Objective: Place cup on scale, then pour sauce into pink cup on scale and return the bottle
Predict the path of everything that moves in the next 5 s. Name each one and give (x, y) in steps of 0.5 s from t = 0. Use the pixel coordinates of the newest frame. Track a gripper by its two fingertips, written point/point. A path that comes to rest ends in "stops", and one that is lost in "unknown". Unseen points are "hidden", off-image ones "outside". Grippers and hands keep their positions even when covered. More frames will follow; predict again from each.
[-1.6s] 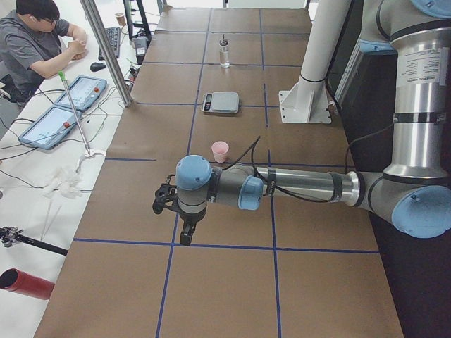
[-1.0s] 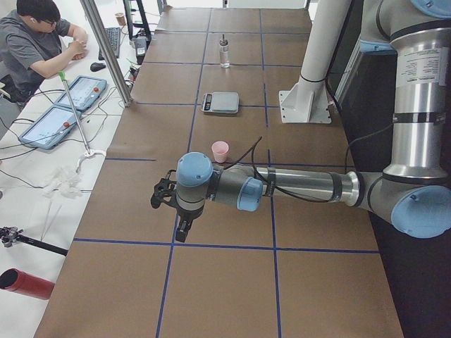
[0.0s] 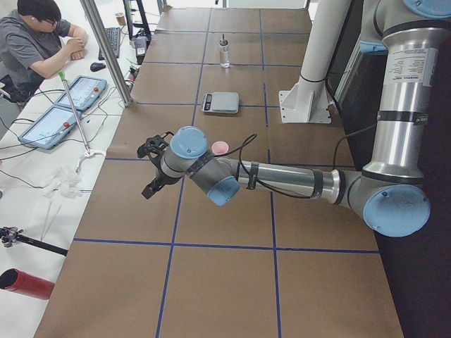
pink cup: (220, 151) (220, 151) (220, 151) (220, 151) (220, 151) (220, 148) (219, 145) (218, 130) (217, 108) (217, 92) (218, 94)
left gripper: (144, 197)/(148, 192) (163, 179)/(166, 175) (182, 161)/(185, 158) (198, 158)/(202, 155) (212, 159)/(217, 155) (215, 156)/(219, 153) (218, 153)/(221, 151) (218, 136)/(221, 134) (217, 113)/(221, 111) (216, 94)/(220, 92) (216, 94)/(221, 92)

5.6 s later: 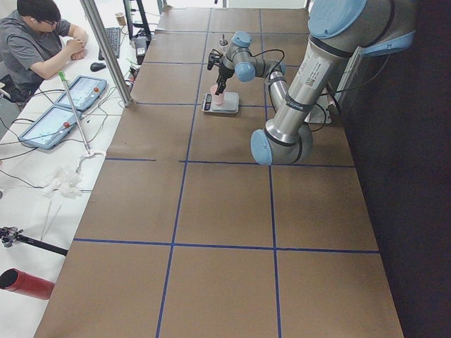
left gripper: (216, 94)/(221, 92) (189, 140)/(195, 138) (163, 185)/(169, 184) (136, 230)/(144, 231) (144, 237)/(151, 236) (152, 242)/(158, 241) stops
right gripper: outside outside outside (229, 31)/(231, 29) (231, 42)/(232, 38) (233, 53)/(233, 47) (232, 57)/(231, 50) (230, 57)/(229, 49) (228, 56)/(227, 49) (224, 57)/(223, 49) (221, 57)/(220, 49)

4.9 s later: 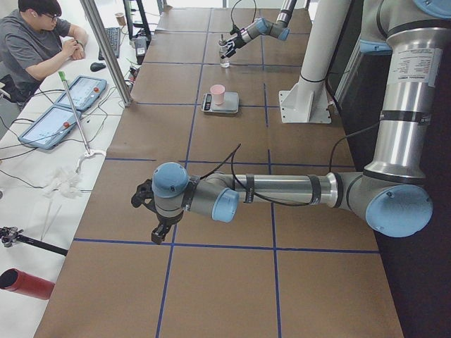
clear glass sauce bottle: (224, 54) (223, 50) (221, 47) (219, 44) (213, 48) (211, 52) (212, 58) stops
left gripper: (154, 243)/(160, 242) (154, 242)/(159, 241) (166, 251)/(172, 249) (180, 260)/(186, 258) (180, 258)/(186, 256) stops
right gripper: (221, 58)/(221, 49) (219, 54)/(219, 46) (217, 52)/(216, 43) (215, 50)/(214, 40) (209, 55)/(208, 43) (208, 60)/(208, 46) (211, 66)/(208, 53) stops

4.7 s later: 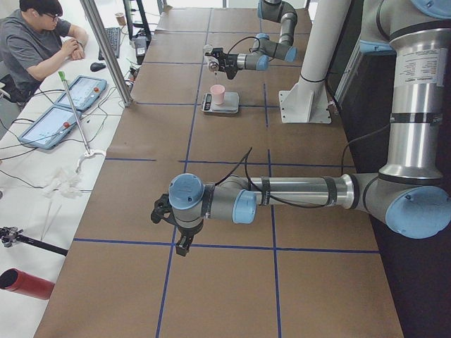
clear glass sauce bottle: (211, 59) (211, 59) (211, 59) (211, 59) (211, 59) (211, 59) (211, 59) (211, 59) (211, 54) (214, 52) (218, 52)
right gripper: (214, 66)/(205, 54) (214, 66)/(205, 54) (214, 66)/(205, 54) (214, 66)/(205, 54) (213, 66)/(205, 54) (213, 67)/(205, 54) (212, 67)/(205, 53) (207, 67)/(206, 52) (207, 60)/(208, 48) (210, 58)/(211, 46) (214, 56)/(214, 46)

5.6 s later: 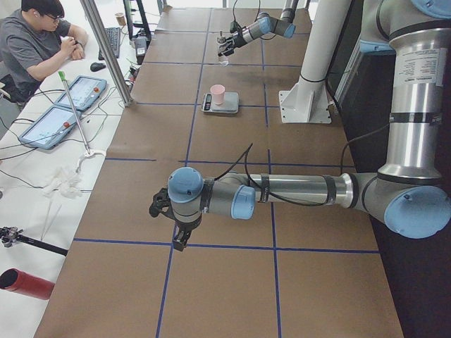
right gripper: (218, 55)/(218, 46) (219, 56)/(219, 47) (220, 57)/(219, 47) (221, 58)/(220, 49) (221, 59)/(220, 50) (221, 59)/(220, 50) (223, 61)/(222, 51) (225, 62)/(224, 52) (228, 64)/(227, 53) (231, 66)/(231, 55) (231, 66)/(232, 55)

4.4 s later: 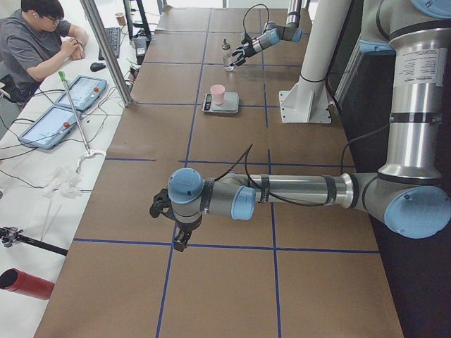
right gripper: (230, 66)/(230, 55) (231, 66)/(231, 55) (235, 66)/(235, 56) (241, 68)/(239, 58) (239, 63)/(237, 54) (228, 52)/(225, 41) (217, 40)/(213, 29) (212, 28)/(208, 17) (216, 14)/(212, 6) (218, 8)/(214, 1) outside

